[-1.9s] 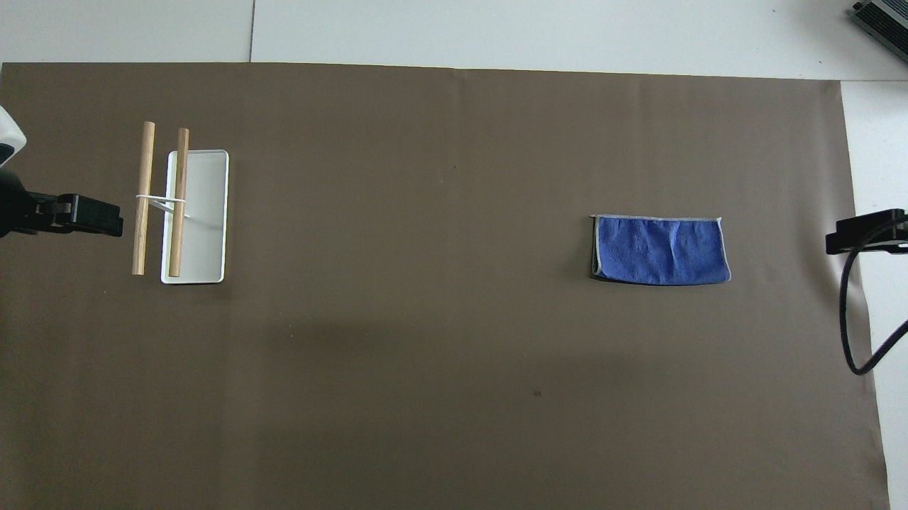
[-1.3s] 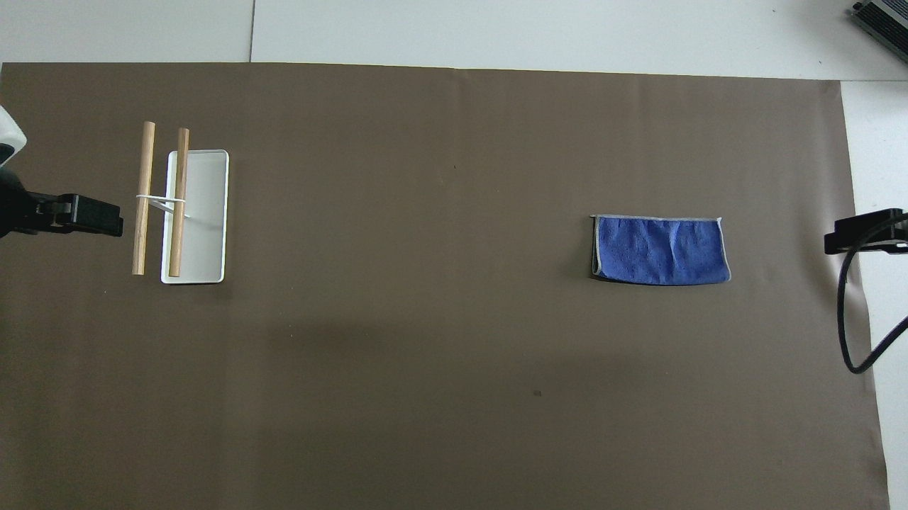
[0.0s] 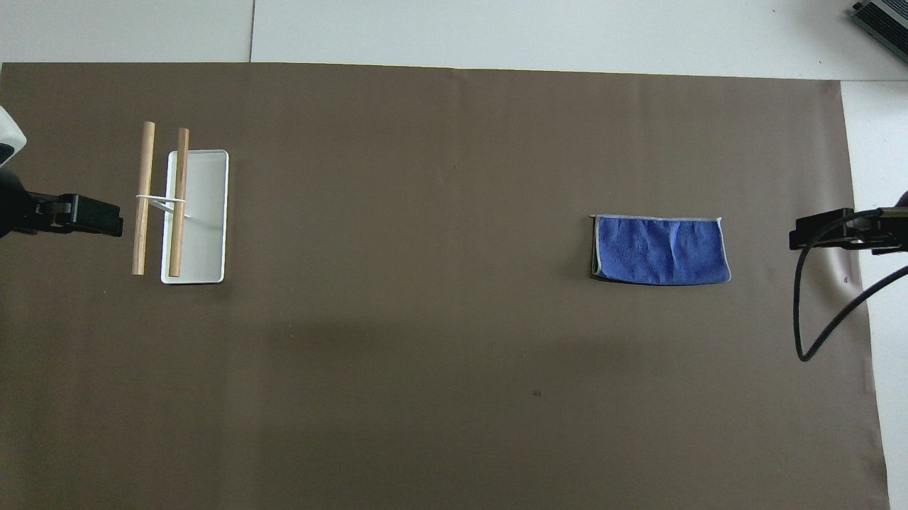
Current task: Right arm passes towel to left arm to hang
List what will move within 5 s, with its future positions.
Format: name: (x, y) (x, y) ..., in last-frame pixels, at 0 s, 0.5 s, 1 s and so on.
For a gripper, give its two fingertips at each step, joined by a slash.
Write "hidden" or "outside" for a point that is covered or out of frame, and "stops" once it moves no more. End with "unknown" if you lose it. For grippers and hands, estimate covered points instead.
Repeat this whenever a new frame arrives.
blue towel: (661, 251) (661, 251) (661, 251) (661, 251) (659, 249) (645, 237) (621, 212) (565, 189) (481, 188) (392, 206) (360, 211)
robot's left gripper: (111, 226)/(31, 224) (111, 226)/(31, 224) (111, 226)/(31, 224) (111, 226)/(31, 224) (111, 226)/(31, 224) (111, 226)/(31, 224) (111, 226)/(31, 224) (111, 226)/(31, 224) (115, 226)/(34, 224) (140, 226)/(65, 220) (202, 210)/(144, 242)
robot's right gripper: (874, 246)/(796, 241) (744, 229)/(685, 229) (690, 239)/(643, 238) (692, 246)/(646, 247) (682, 247)/(651, 248) (657, 240)/(655, 240) (654, 208)/(652, 208) (581, 182)/(579, 182) (504, 173)/(502, 172) (396, 202)/(394, 201) (356, 199)/(355, 197)

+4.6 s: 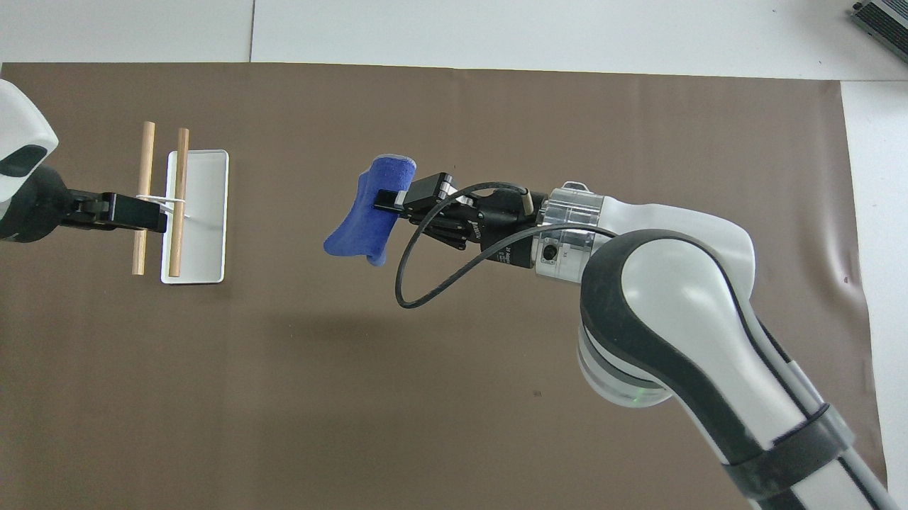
blue towel: (370, 211) (357, 211) (349, 212) (351, 213) (355, 212) (354, 208) (352, 203) (354, 201) (359, 198) (358, 198) (356, 205)
robot's left gripper: (159, 221)/(89, 220) (215, 205)/(164, 247) (259, 183)/(238, 253) (284, 169)/(288, 244) (308, 174)/(320, 247) (287, 181)/(299, 252) (309, 192)/(317, 264) (313, 184)/(324, 251) (330, 215)/(331, 219) (323, 215)/(324, 217) (314, 214)/(313, 215)
robot's right gripper: (375, 201)/(374, 200) (357, 198)/(356, 196) (354, 201)/(353, 199) (354, 201)/(353, 199) (354, 201)/(353, 199) (357, 196)/(356, 193) (356, 186)/(355, 184) (358, 184)/(358, 182) (359, 183)/(359, 181) (360, 183)/(360, 180) (397, 188)/(385, 165)

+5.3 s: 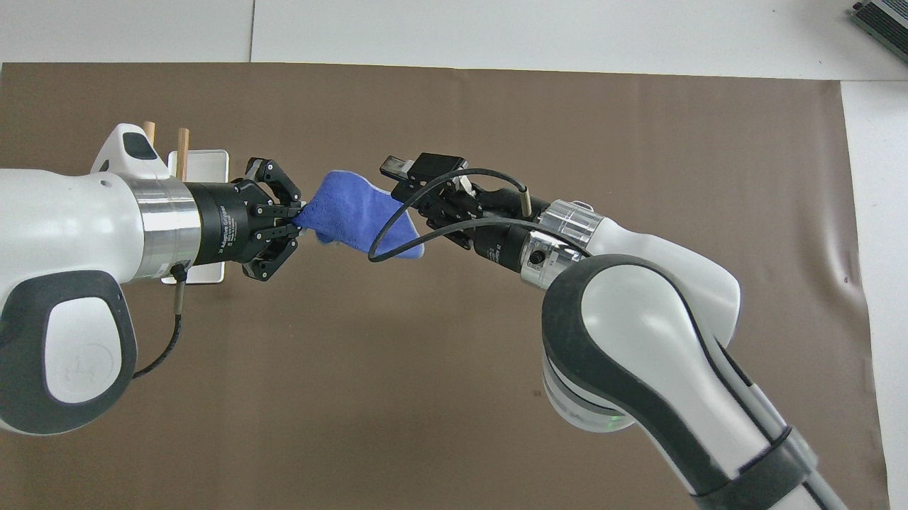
blue towel: (359, 215) (316, 227) (241, 217) (207, 207) (183, 198) (155, 192) (154, 197) (151, 200) (152, 204) (165, 215) (172, 218)
robot's left gripper: (297, 216)/(297, 218) (259, 199)/(258, 200) (206, 183)/(205, 184) (138, 172)/(137, 173) (110, 164)/(109, 165) (87, 177)/(87, 179) (89, 190)/(88, 191) (78, 192)/(77, 193) (75, 192)/(74, 194) (75, 167)/(62, 211) (72, 161)/(55, 218)
robot's right gripper: (452, 188)/(417, 157) (539, 165)/(491, 155) (642, 174)/(586, 176) (780, 185)/(708, 186) (880, 221)/(800, 212) (882, 245)/(804, 231) (887, 256)/(809, 242) (890, 256)/(812, 242) (890, 254)/(812, 245) (890, 254)/(812, 245) (890, 262)/(812, 253)

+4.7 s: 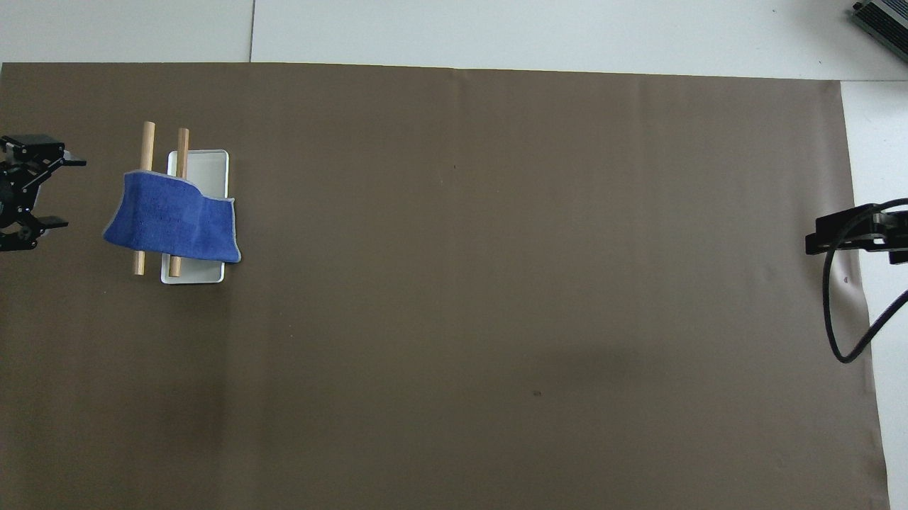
robot's left gripper: (73, 161)/(56, 218) (75, 162)/(56, 219) (135, 188)/(103, 243) (173, 219)/(120, 258) (142, 229)/(72, 241) (111, 212)/(32, 223) (110, 212)/(30, 222) (119, 216)/(40, 225) (103, 217)/(23, 223) (99, 217)/(19, 223) (92, 217)/(11, 219)
robot's right gripper: (891, 254)/(812, 245) (889, 262)/(811, 253) (891, 261)/(813, 252) (901, 263)/(823, 253) stops

